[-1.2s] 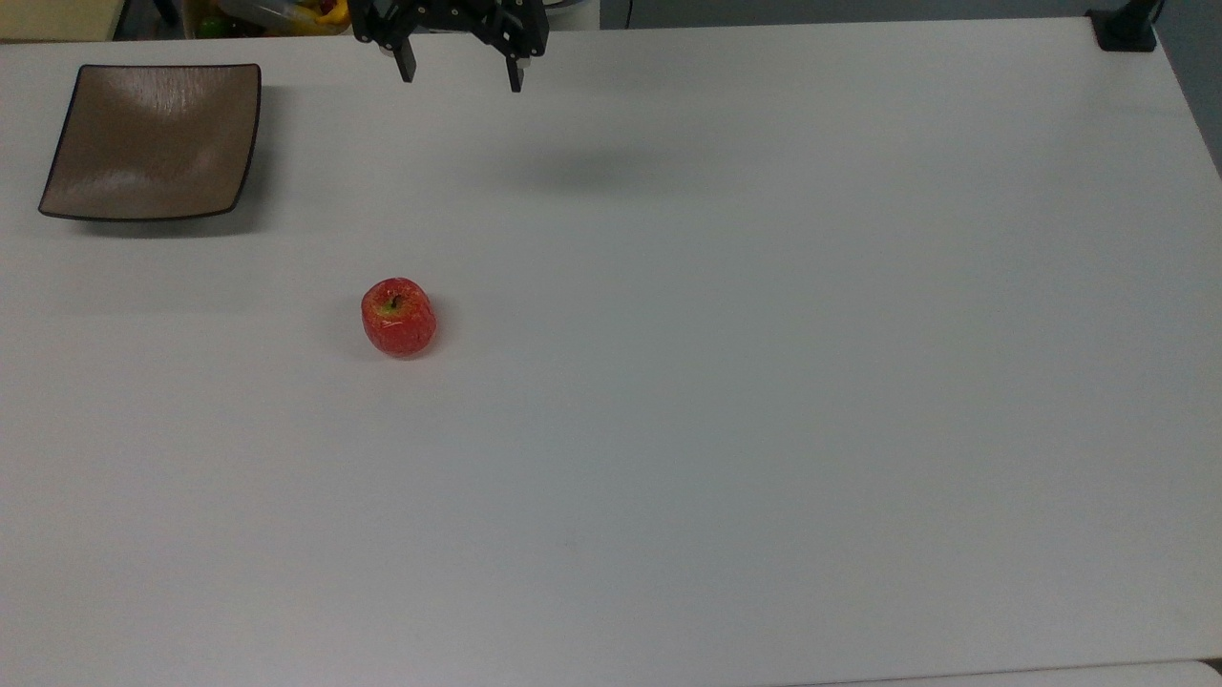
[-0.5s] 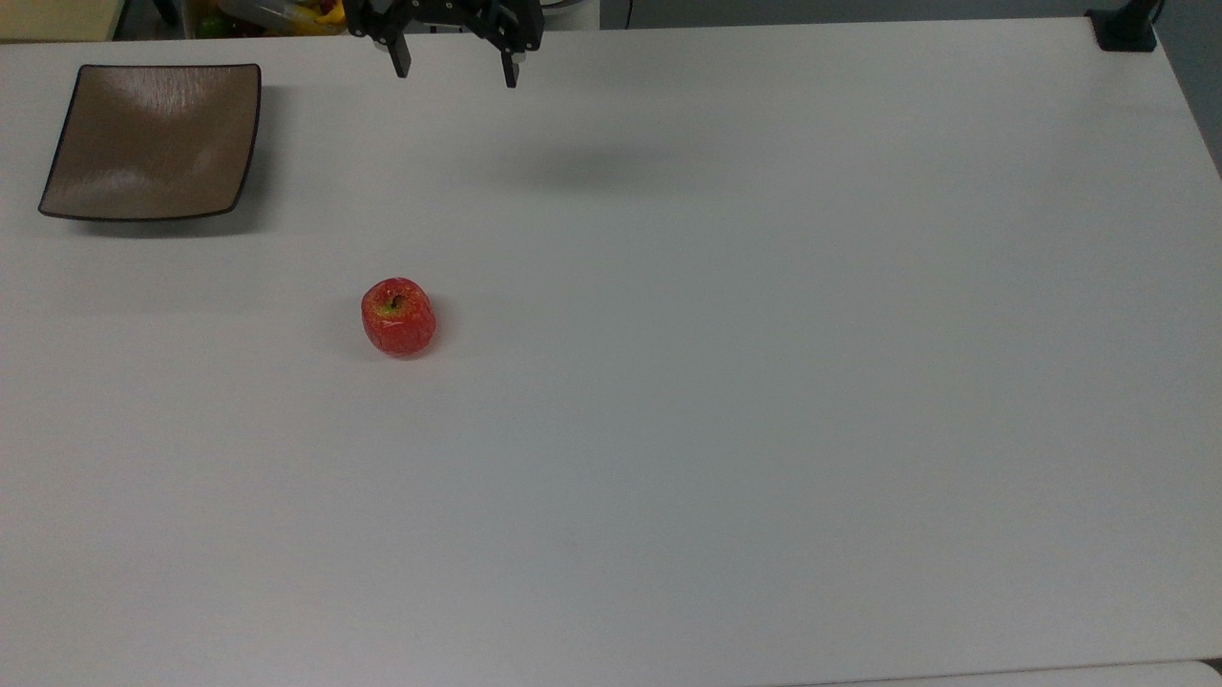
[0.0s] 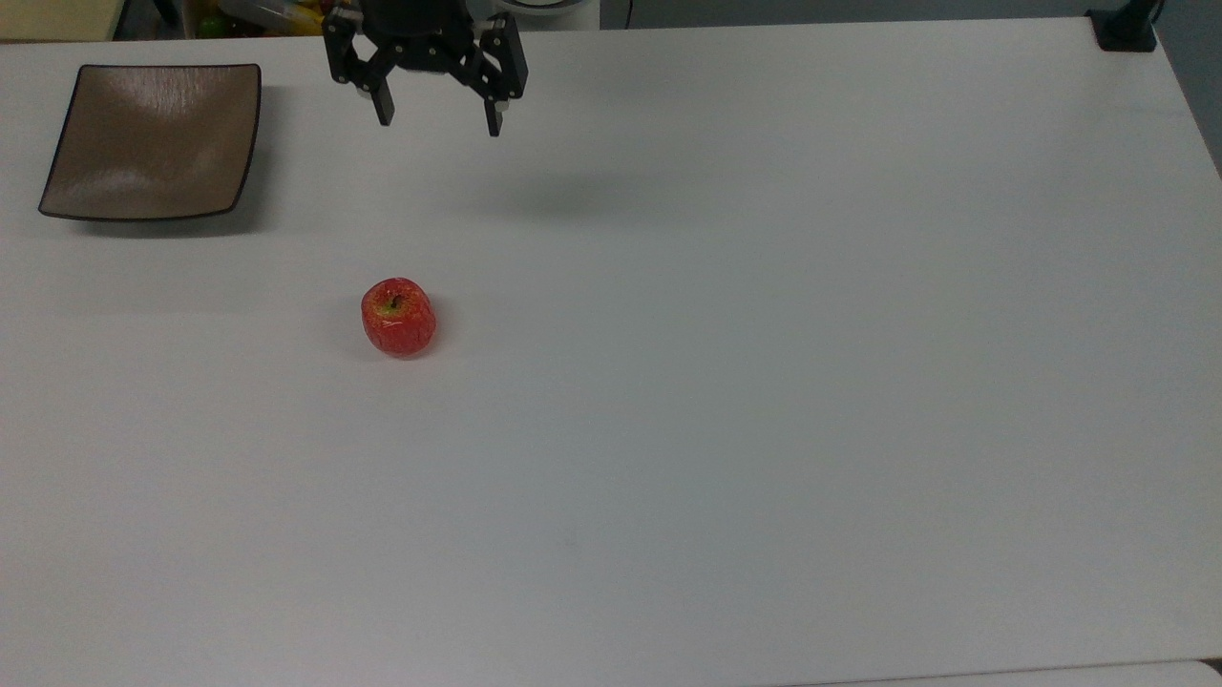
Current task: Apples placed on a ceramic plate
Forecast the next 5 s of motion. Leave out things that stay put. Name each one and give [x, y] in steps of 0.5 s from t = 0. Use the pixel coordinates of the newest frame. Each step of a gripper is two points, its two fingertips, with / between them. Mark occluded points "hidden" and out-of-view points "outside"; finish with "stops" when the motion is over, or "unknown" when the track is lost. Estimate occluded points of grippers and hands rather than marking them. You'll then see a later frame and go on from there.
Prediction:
red apple: [399, 317] [399, 317] [399, 317] [399, 317] [392, 319] [391, 322] [347, 288] [267, 195] [190, 134] [157, 102] [154, 105]
gripper: [393, 118]/[493, 127] [358, 221]/[454, 223] [333, 270]/[424, 263] [338, 308]/[427, 300] [343, 317]/[425, 307] [358, 324]/[419, 314] [311, 292]/[379, 288] [235, 193]/[307, 194] [140, 124]/[213, 128] [123, 98]/[192, 97] [117, 98]/[182, 95]

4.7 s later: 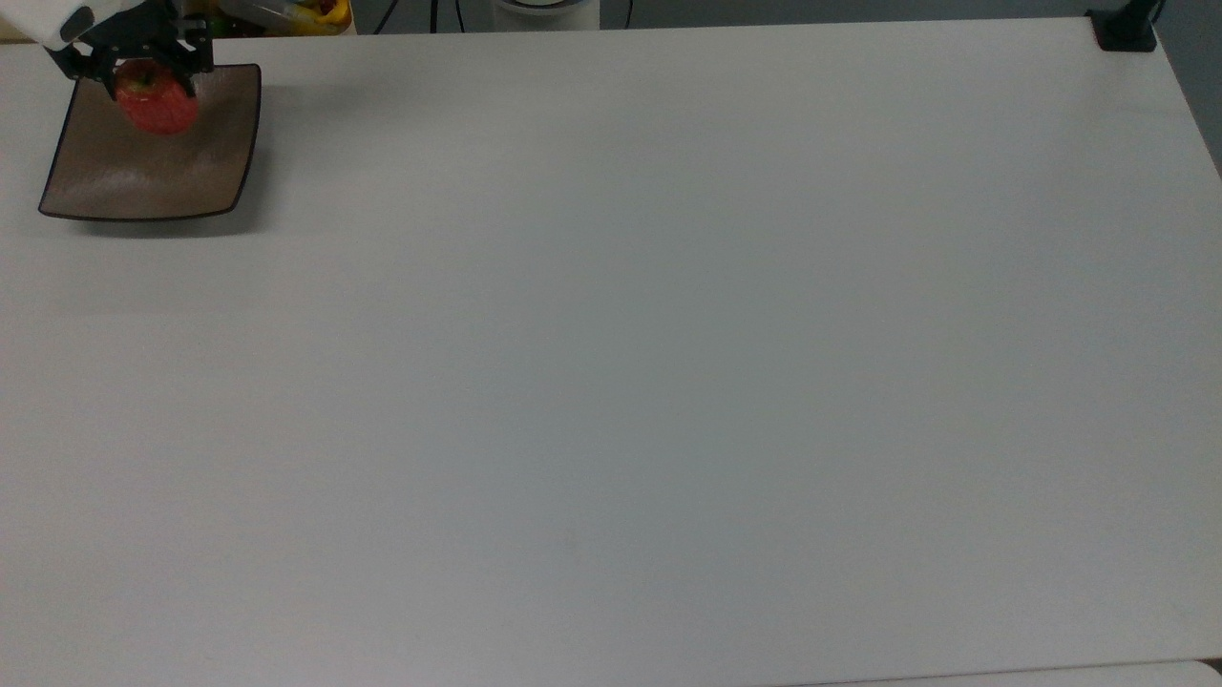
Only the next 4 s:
red apple: [157, 95] [153, 111] [160, 130] stops
gripper: [120, 93]/[187, 91] [119, 109]/[183, 106] [109, 119]/[195, 114] [93, 111]/[183, 115] [129, 78]/[221, 96] [282, 78]/[376, 92] [392, 100]/[490, 105] [421, 108]/[519, 110] [413, 108]/[511, 112]

